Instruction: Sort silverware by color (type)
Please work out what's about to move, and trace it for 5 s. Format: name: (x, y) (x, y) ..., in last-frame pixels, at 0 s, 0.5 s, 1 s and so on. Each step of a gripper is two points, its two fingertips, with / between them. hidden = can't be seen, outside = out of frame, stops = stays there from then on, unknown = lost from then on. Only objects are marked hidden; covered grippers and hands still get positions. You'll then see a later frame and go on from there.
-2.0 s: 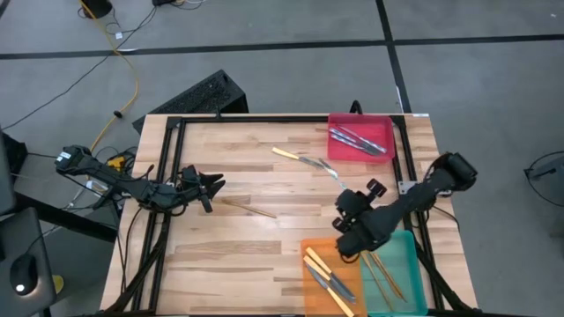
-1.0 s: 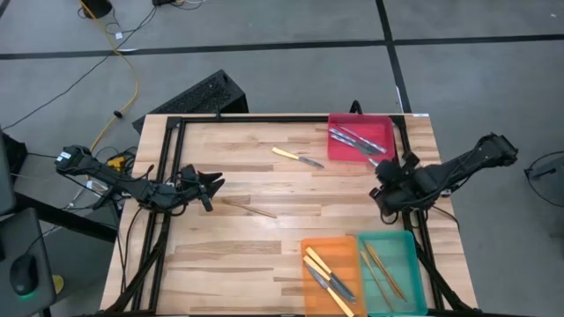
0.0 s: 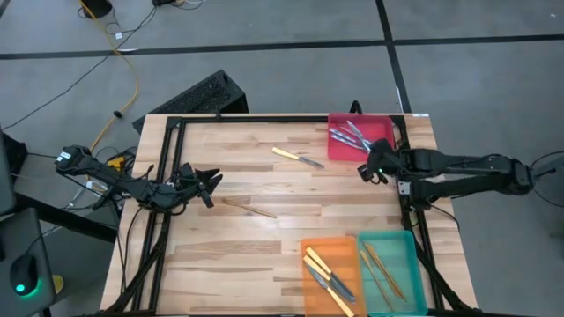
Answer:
robot's right gripper: (370, 153)/(372, 152) (358, 147)/(359, 146) (365, 146)/(367, 145) (364, 153)/(365, 152) (367, 160)/(368, 159) (366, 159)/(368, 158) (365, 157)/(369, 155) (362, 154)/(369, 150) (350, 142)/(357, 137) (315, 143)/(321, 136) (274, 176)/(277, 168)

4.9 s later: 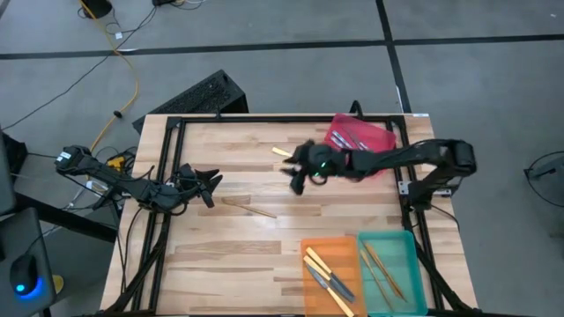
slim gold knife: (249, 209) (249, 209) (249, 209) (252, 202) (256, 195) (265, 188) (265, 188) (278, 188) (289, 183) (302, 177) (307, 169)
robot's right gripper: (281, 168)/(285, 160) (258, 200)/(260, 191) (250, 214)/(252, 205) (258, 203)/(262, 197) (259, 198)/(260, 197) (266, 189)/(266, 188) (266, 189)/(266, 189) (276, 189)/(276, 188) (288, 188)/(289, 188) (306, 186)/(306, 185) (309, 176)/(310, 175)

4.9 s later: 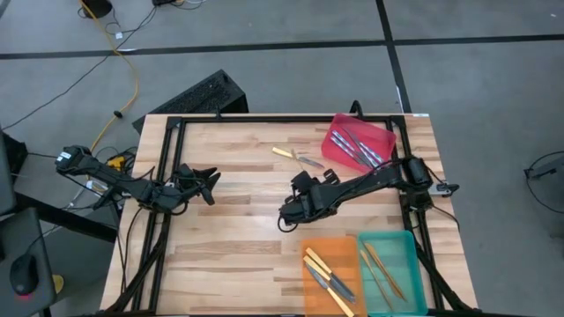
slim gold knife: (303, 172) (323, 160) (336, 177) (352, 195) (374, 224) (385, 243) (389, 259) (387, 268) (384, 269) (381, 269) (378, 267)
robot's right gripper: (308, 180)/(308, 179) (323, 164)/(324, 164) (338, 181)/(339, 181) (355, 201)/(356, 200) (376, 229)/(377, 228) (390, 248)/(390, 248) (398, 267)/(399, 266) (391, 270)/(392, 270) (387, 275)/(388, 274) (387, 273)/(388, 273) (376, 266)/(377, 265)

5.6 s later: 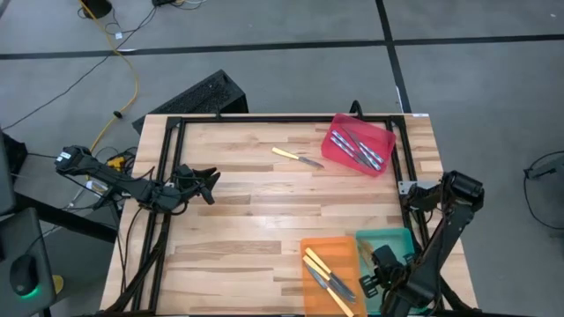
robot's right gripper: (379, 269)/(380, 269) (381, 279)/(382, 279) (381, 281)/(381, 281) (381, 281)/(381, 280) (379, 283)/(383, 281) (383, 283)/(387, 280) (361, 263)/(365, 259) (314, 216)/(316, 211) (291, 177)/(297, 166) (285, 165)/(291, 155) (283, 164)/(290, 155)

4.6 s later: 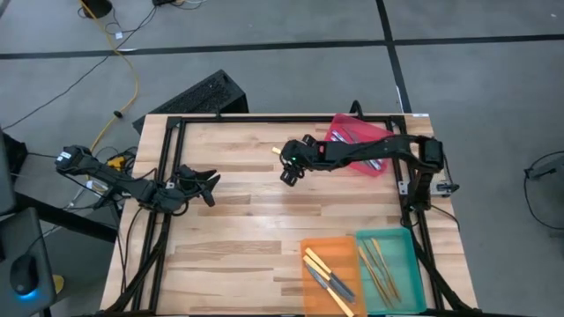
knife with yellow handle: (297, 158) (297, 158) (297, 163) (298, 168) (293, 178) (283, 196) (281, 199) (281, 197) (279, 192) (275, 181) (273, 174)
robot's right gripper: (285, 165)/(291, 155) (285, 163)/(293, 155) (292, 159)/(300, 154) (292, 166)/(299, 162) (284, 179)/(290, 174) (269, 197)/(275, 191) (270, 200)/(275, 194) (275, 198)/(277, 196) (273, 194)/(274, 192) (267, 178)/(268, 176) (264, 170)/(265, 168)

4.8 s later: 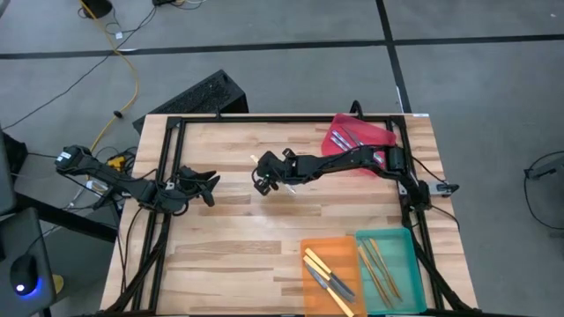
knife with yellow handle: (273, 174) (272, 173) (272, 172) (265, 176) (270, 197) (288, 216) (300, 226) (305, 237) (311, 249) (319, 259) (326, 266)
robot's right gripper: (264, 171)/(266, 170) (264, 169)/(265, 167) (263, 170)/(264, 168) (259, 174)/(260, 171) (262, 196)/(263, 193) (283, 213)/(284, 210) (298, 221)/(301, 219) (301, 230)/(304, 229) (307, 245)/(309, 243) (318, 256)/(320, 255) (322, 259)/(325, 258)

